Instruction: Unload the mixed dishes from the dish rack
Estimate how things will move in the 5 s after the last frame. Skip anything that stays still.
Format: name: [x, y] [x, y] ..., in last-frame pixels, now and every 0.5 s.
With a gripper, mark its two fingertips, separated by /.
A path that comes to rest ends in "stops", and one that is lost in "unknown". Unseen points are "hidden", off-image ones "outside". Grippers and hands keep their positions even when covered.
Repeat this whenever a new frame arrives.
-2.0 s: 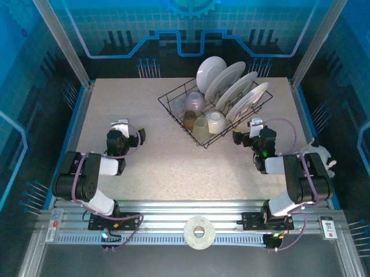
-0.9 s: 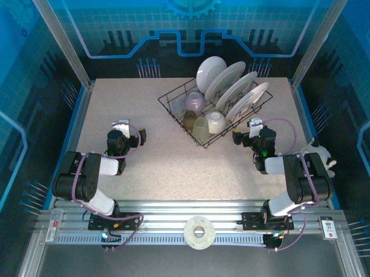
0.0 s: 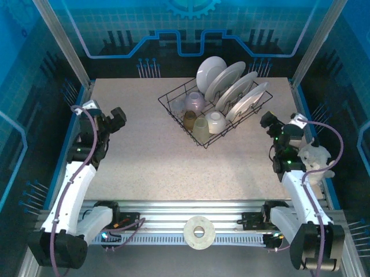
black wire dish rack: [215, 105] [215, 105] [215, 105] [215, 105] [216, 106] [218, 110] [220, 118] [223, 119] [224, 121] stops
multicolored patterned plate: [247, 102] [247, 102] [247, 102] [248, 102] [248, 102] [252, 102] [254, 106] [256, 106] stops
green striped plate: [236, 92] [236, 92] [236, 92] [236, 92] [236, 92] [238, 93] [239, 100] [240, 100] stops
large pale plate: [225, 82] [225, 82] [225, 82] [225, 82] [225, 82] [225, 84] [223, 92] [225, 94] [227, 95] stops
small white deep plate: [212, 75] [212, 75] [212, 75] [212, 75] [212, 76] [209, 80] [202, 91] [203, 93] [204, 96] stops
lavender bowl: [195, 102] [195, 102] [195, 102] [195, 102] [195, 102] [197, 109] [198, 123] [201, 126] [203, 129] stops
white bowl: [214, 122] [214, 122] [214, 122] [215, 123] [215, 123] [221, 126] [228, 135] [233, 137] [235, 138] stops
clear glass: [178, 108] [178, 108] [178, 108] [178, 108] [179, 109] [182, 117] [188, 134] [194, 139] [196, 142] stops
amber glass: [190, 121] [190, 121] [190, 121] [190, 121] [190, 121] [197, 129] [206, 144] [212, 147] [215, 149] stops
pale green tumbler: [201, 130] [201, 130] [201, 130] [201, 131] [201, 131] [210, 137] [223, 149] [230, 151] [235, 154] stops
robot's left gripper: [97, 122]/[117, 112] [122, 134]/[140, 128] [139, 138]/[153, 138] [143, 131]/[155, 133] [144, 131]/[157, 135] [144, 132]/[157, 135] [145, 132]/[158, 135] [145, 133]/[158, 135] [144, 133]/[157, 135] [144, 133]/[157, 135] [152, 132]/[161, 136]
robot's right gripper: [270, 113]/[287, 125] [239, 125]/[251, 136] [227, 126]/[236, 135] [222, 130]/[228, 136] [223, 132]/[224, 133] [233, 136]/[234, 136] [246, 143]/[246, 143] [252, 143]/[253, 143] [263, 119]/[274, 126] [262, 104]/[276, 111] [262, 104]/[269, 108]

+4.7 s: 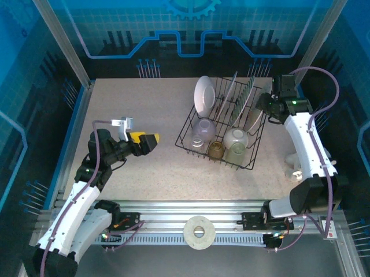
multicolored patterned plate: [258, 107] [258, 107] [258, 107] [258, 106] [262, 104] [271, 98] [273, 86] [265, 75] [230, 87] [211, 97] [207, 98]
robot's left gripper: [145, 134]/[158, 135] [154, 132]/[162, 136] [154, 132]/[162, 137] [154, 133]/[162, 137] [153, 133]/[162, 137] [152, 134]/[162, 137] [150, 134]/[161, 136] [150, 134]/[162, 132] [159, 126]/[167, 123] [176, 126]/[182, 120] [179, 116]/[183, 110]
robot's right gripper: [262, 104]/[273, 109] [262, 106]/[267, 108] [265, 107]/[265, 107] [268, 108]/[268, 108] [275, 104]/[275, 104] [281, 102]/[282, 102] [297, 97]/[297, 97] [285, 89]/[285, 89] [250, 100]/[251, 100] [238, 106]/[238, 106] [234, 108]/[234, 108]

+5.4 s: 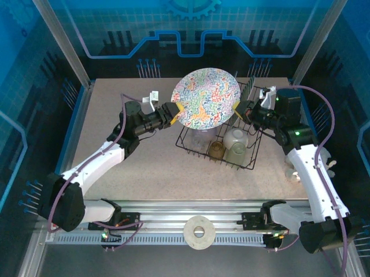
multicolored patterned plate: [206, 99] [203, 99] [201, 100] [166, 87] [133, 89] [133, 103] [136, 103] [136, 99] stops
robot's left gripper: [181, 112]/[183, 107] [182, 108]/[183, 107] [180, 113]/[180, 112] [145, 98]/[145, 98] [117, 105]/[117, 105] [121, 114]/[121, 113] [124, 114]/[124, 114] [124, 108]/[124, 108] [119, 113]/[120, 97] [100, 122]/[106, 103] [116, 122]/[128, 108]
robot's right gripper: [234, 107]/[234, 107] [234, 107]/[234, 108] [233, 98]/[241, 111] [237, 102]/[247, 113] [246, 106]/[257, 119] [242, 113]/[252, 125] [241, 115]/[251, 126] [241, 122]/[252, 131] [243, 123]/[254, 132] [247, 114]/[264, 125] [244, 104]/[264, 112]

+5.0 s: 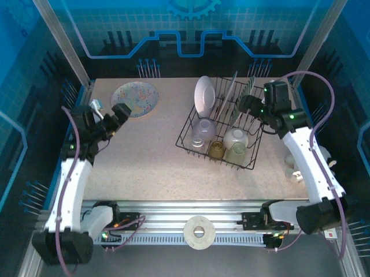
green striped plate: [242, 102] [242, 102] [242, 102] [242, 102] [242, 102] [245, 100] [251, 93] [257, 87] [253, 80] [238, 85] [217, 97]
robot's left gripper: [117, 123]/[129, 109] [131, 142]/[144, 137] [135, 147]/[146, 142] [135, 146]/[146, 141] [135, 146]/[146, 141] [139, 143]/[148, 141] [142, 141]/[148, 140] [143, 141]/[149, 138] [146, 133]/[150, 127] [158, 126]/[161, 120] [171, 125]/[176, 118]
robot's right gripper: [244, 104]/[264, 112] [244, 96]/[259, 102] [244, 96]/[253, 100] [245, 98]/[250, 101] [247, 100]/[248, 100] [248, 100]/[249, 100] [254, 94]/[255, 94] [266, 87]/[266, 88] [281, 90]/[281, 90] [245, 101]/[246, 101] [232, 107]/[232, 108]

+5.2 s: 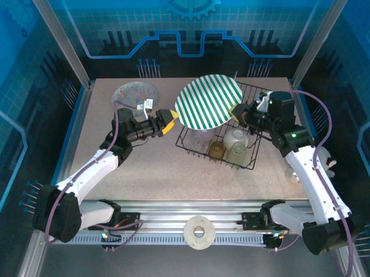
green striped plate: [209, 102] [208, 101] [206, 100] [190, 92] [174, 84] [158, 76] [146, 82] [133, 88] [132, 92] [134, 96] [136, 98]
robot's left gripper: [174, 122]/[177, 115] [181, 119]/[182, 113] [183, 111]/[183, 110] [182, 110]/[182, 109] [177, 110]/[177, 110] [140, 91]/[140, 91] [117, 98]/[117, 98] [115, 97]/[115, 97] [118, 102]/[118, 101] [120, 104]/[120, 104] [122, 110]/[123, 104]
robot's right gripper: [231, 110]/[231, 111] [230, 110]/[230, 111] [229, 111]/[229, 111] [226, 106]/[229, 114] [228, 101]/[238, 115] [234, 104]/[247, 117] [230, 107]/[244, 116] [225, 111]/[239, 119] [225, 110]/[239, 119] [225, 111]/[239, 120] [229, 111]/[243, 120]

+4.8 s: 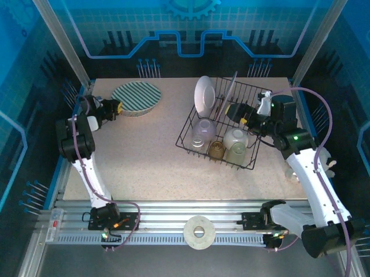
black wire dish rack: [225, 121] [225, 121] [225, 121] [225, 121] [225, 121] [225, 121] [225, 121] [225, 121] [224, 122] [216, 123] [216, 123]
large pale plate: [227, 96] [227, 96] [227, 96] [227, 96] [227, 96] [227, 96] [227, 96] [226, 96] [224, 96] [211, 99] [210, 100]
small white deep plate: [205, 96] [205, 96] [205, 96] [205, 96] [205, 96] [205, 96] [205, 96] [204, 97] [202, 97] [188, 103] [188, 104]
lavender bowl: [204, 129] [204, 129] [204, 129] [204, 129] [204, 129] [204, 129] [204, 129] [204, 130] [203, 130] [196, 136] [195, 137]
clear glass: [197, 143] [197, 143] [197, 143] [197, 143] [197, 143] [197, 143] [197, 143] [197, 143] [197, 145] [194, 152] [194, 153]
robot's left gripper: [121, 105]/[121, 103] [121, 113]/[123, 101] [119, 116]/[126, 100] [119, 117]/[127, 102] [115, 118]/[123, 102] [142, 119]/[155, 108] [178, 128]/[192, 128] [181, 131]/[185, 131] [182, 134]/[182, 134] [177, 145]/[178, 144] [158, 142]/[177, 137]
robot's right gripper: [228, 111]/[241, 120] [230, 111]/[244, 120] [233, 112]/[247, 122] [236, 119]/[250, 129] [237, 120]/[256, 128] [230, 111]/[251, 117] [224, 105]/[245, 112] [224, 105]/[245, 112] [223, 105]/[244, 110] [216, 97]/[238, 101] [211, 94]/[228, 96]

